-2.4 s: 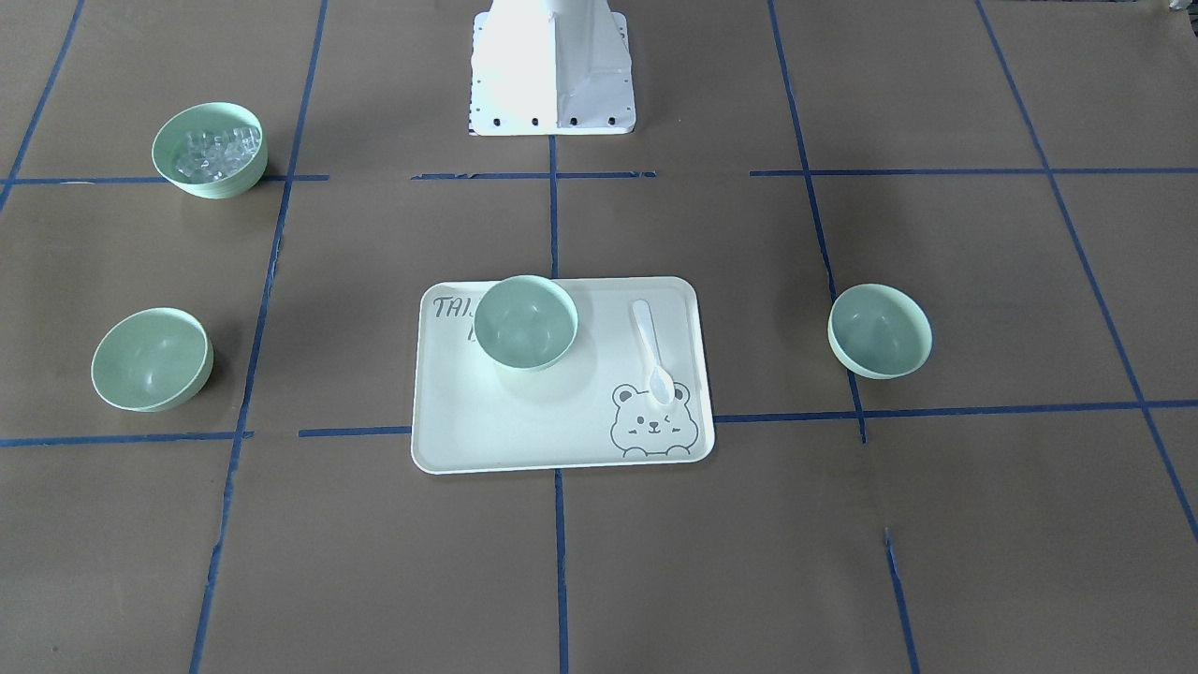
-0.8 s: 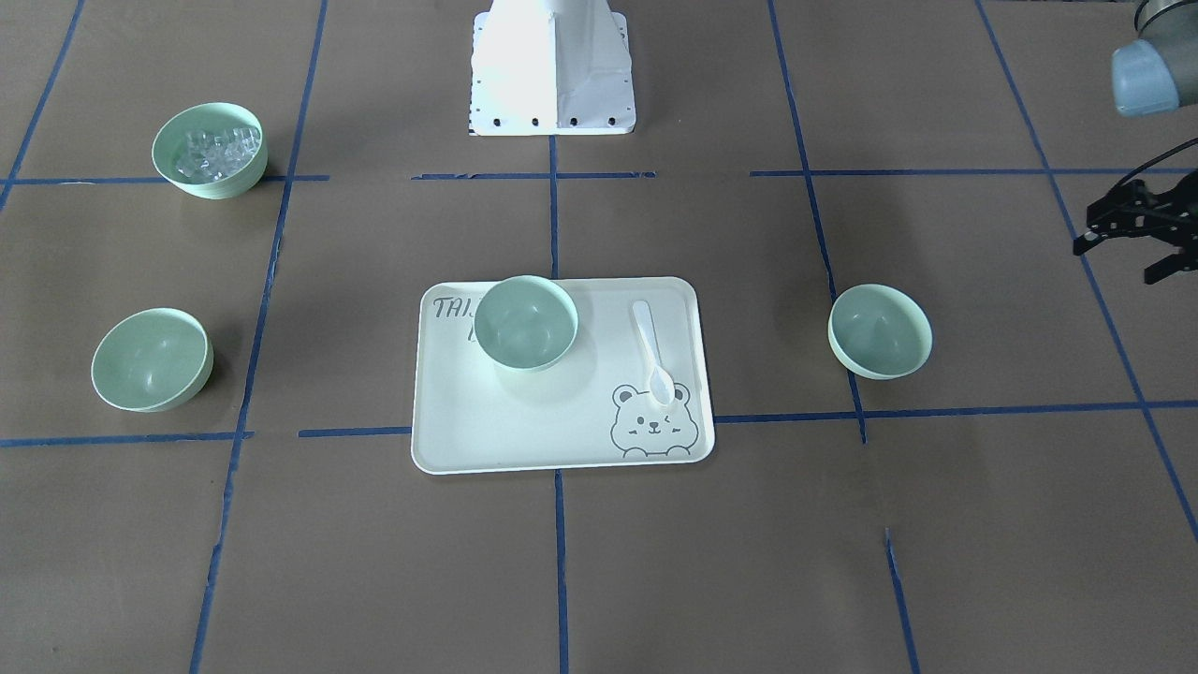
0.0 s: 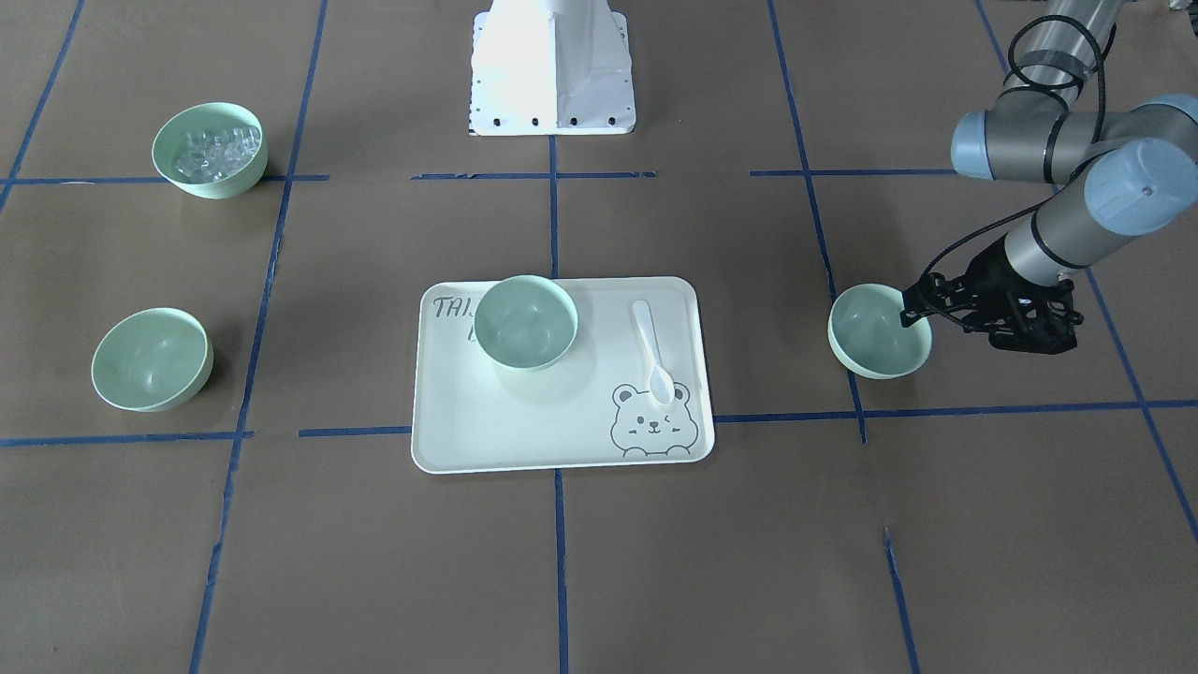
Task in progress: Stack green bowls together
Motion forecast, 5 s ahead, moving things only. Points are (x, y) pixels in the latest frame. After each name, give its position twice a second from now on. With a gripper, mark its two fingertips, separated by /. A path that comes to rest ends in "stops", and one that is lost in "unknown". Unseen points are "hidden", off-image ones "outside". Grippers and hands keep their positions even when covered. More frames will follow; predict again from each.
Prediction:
green bowl: (880, 331) (880, 331) (831, 324) (683, 303) (582, 294) (552, 303) (527, 310) stops
robot's left gripper: (961, 326)/(902, 320) (933, 331)/(892, 326) (896, 331)/(893, 330) (760, 327)/(756, 327) (599, 284)/(596, 284) (578, 292)/(575, 293) (576, 305)/(573, 305) (570, 301)/(566, 301) (607, 312)/(550, 314) (731, 301)/(664, 295) (820, 307)/(752, 301)
robot's right gripper: outside outside outside outside outside outside outside outside outside (48, 325)/outside (117, 346)/(49, 355)

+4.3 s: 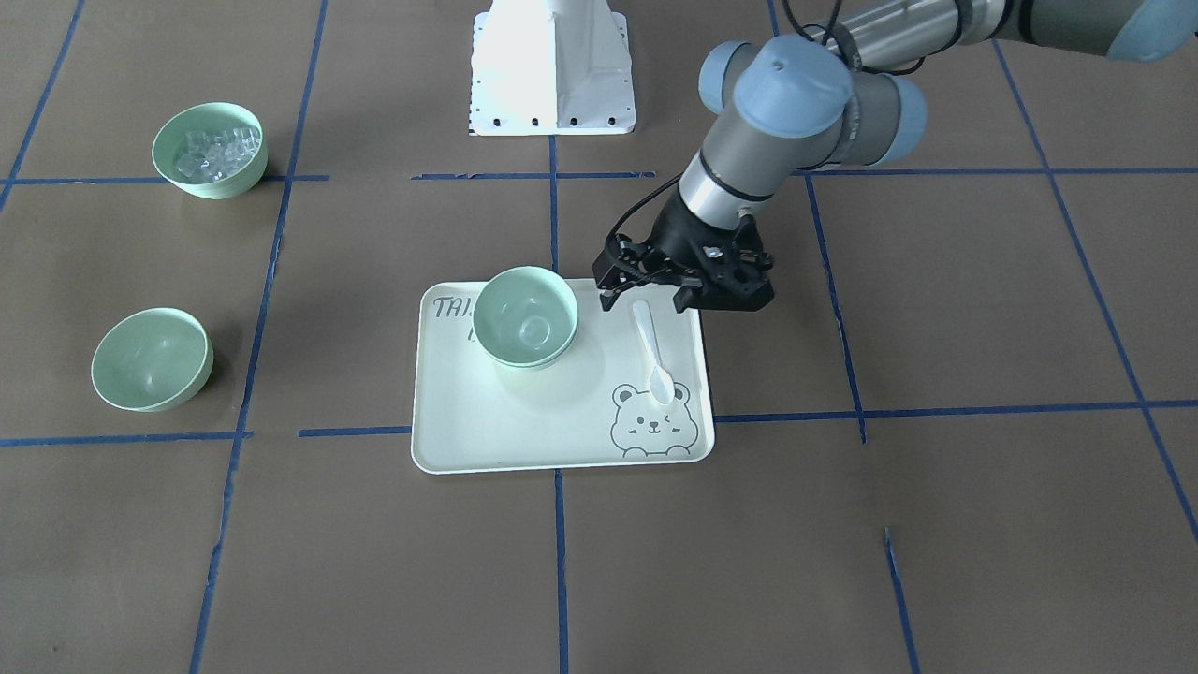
green bowl: (152, 359) (150, 358) (149, 357) (148, 356) (237, 354) (375, 324) (499, 295) (508, 299) (516, 304) stops
robot's left gripper: (674, 307)/(607, 303) (803, 307)/(735, 300) (825, 306)/(757, 301) (827, 306)/(759, 301) (836, 296)/(769, 290) (835, 292)/(769, 287) stops
robot's right gripper: outside (103, 336)/(31, 347) (129, 353)/(70, 359) (122, 362)/(105, 363) (186, 363)/(183, 363) (376, 326)/(373, 327) (468, 297)/(465, 297) (487, 293)/(484, 293) (479, 303)/(476, 303) (486, 308)/(476, 307) (472, 315)/(419, 308)

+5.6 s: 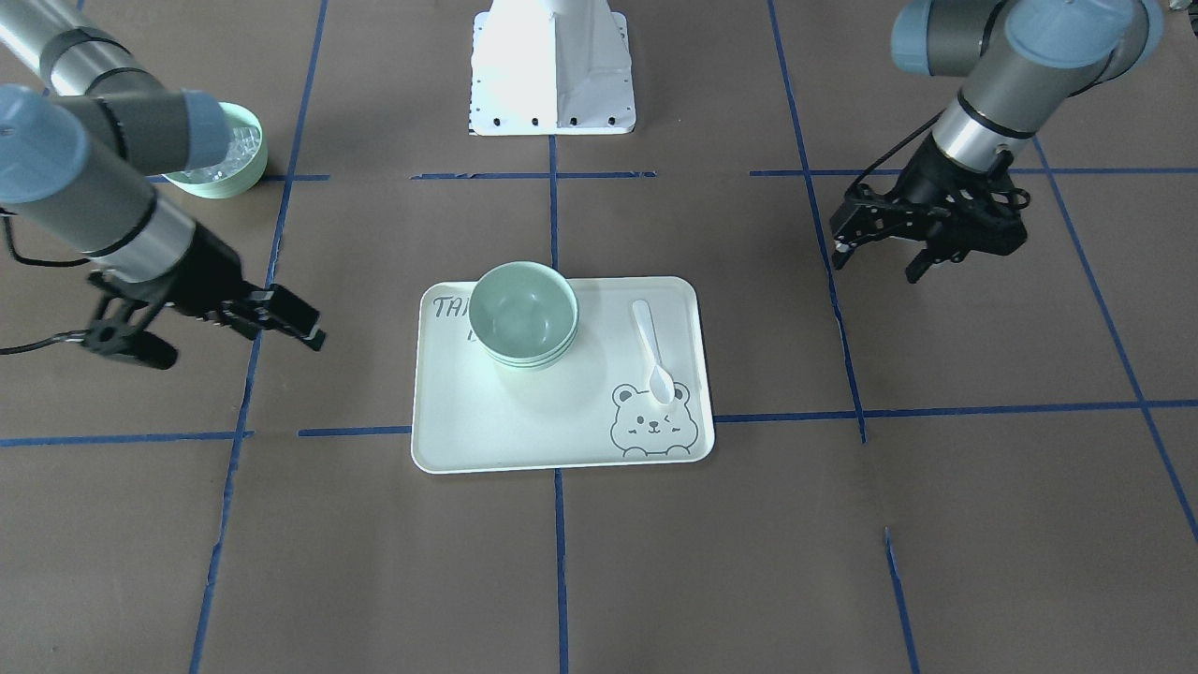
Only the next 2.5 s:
robot's left gripper: (984, 284)/(913, 266) outside/(1135, 271) outside/(1196, 244) outside/(1196, 239) stops
robot's right gripper: (204, 357)/(142, 353) outside outside stops

